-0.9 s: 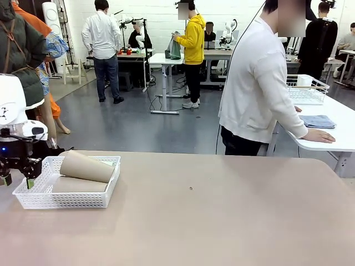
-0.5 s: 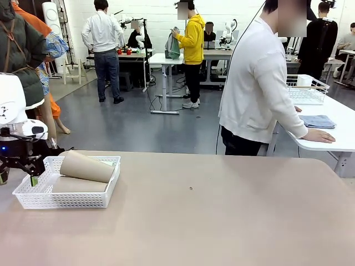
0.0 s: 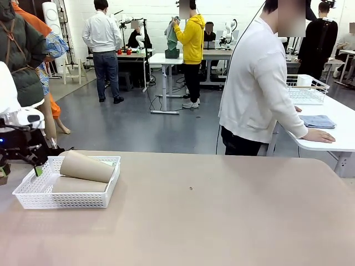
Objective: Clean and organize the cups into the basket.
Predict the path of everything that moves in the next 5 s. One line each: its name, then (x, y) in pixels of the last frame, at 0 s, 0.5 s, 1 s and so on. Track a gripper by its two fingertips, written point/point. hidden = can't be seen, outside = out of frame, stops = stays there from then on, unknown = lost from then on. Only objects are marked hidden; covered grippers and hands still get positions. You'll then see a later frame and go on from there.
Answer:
robot's left gripper: (38, 175)/(9, 175) (38, 166)/(6, 166) (38, 170)/(5, 169) (37, 170)/(5, 169) (27, 154)/(3, 165) outside outside outside outside stops

